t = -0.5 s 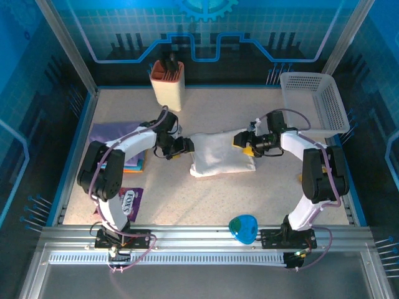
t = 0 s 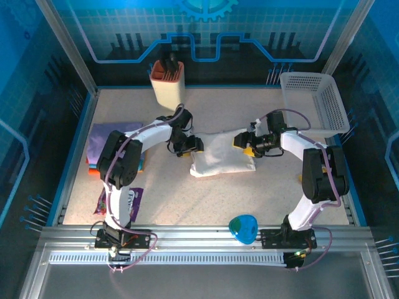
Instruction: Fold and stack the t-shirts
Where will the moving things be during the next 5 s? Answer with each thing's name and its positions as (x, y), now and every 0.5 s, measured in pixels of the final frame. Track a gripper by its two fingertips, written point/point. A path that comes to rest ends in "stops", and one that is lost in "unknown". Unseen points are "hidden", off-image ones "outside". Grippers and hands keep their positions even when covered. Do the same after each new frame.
folded white t-shirt: (221, 153) (221, 153) (221, 153) (219, 152) (216, 152) (194, 148) (160, 141) (145, 135) (144, 133) (146, 132) (138, 132)
robot's left gripper: (189, 155)/(201, 152) (192, 157)/(202, 154) (194, 157)/(201, 155) (201, 155)/(202, 155) (198, 154)/(199, 153) (178, 140)/(179, 140) (147, 132)/(148, 132) (137, 118)/(139, 118) (137, 116)/(138, 116) (141, 116)/(142, 116) (129, 118)/(130, 118)

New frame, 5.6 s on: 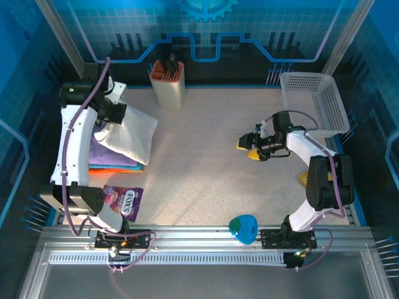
folded white t-shirt: (128, 133) (120, 132) (116, 137) (117, 136) (113, 136) (113, 139) stops
robot's left gripper: (117, 117)/(118, 118) (99, 116)/(100, 116) (91, 121)/(92, 121) (92, 118)/(93, 118) (83, 124)/(104, 125) (109, 137)/(128, 137) (119, 143)/(141, 139) (126, 136)/(148, 136) (130, 142)/(151, 142) (128, 138)/(148, 137) (126, 138)/(147, 137)
robot's right gripper: (237, 147)/(247, 155) (236, 149)/(247, 157) (231, 152)/(241, 159) (231, 151)/(240, 158) (230, 151)/(240, 158) (230, 151)/(240, 158) (236, 148)/(249, 154) (264, 142)/(287, 144) (269, 151)/(292, 152) (268, 143)/(290, 143) (258, 143)/(279, 140)

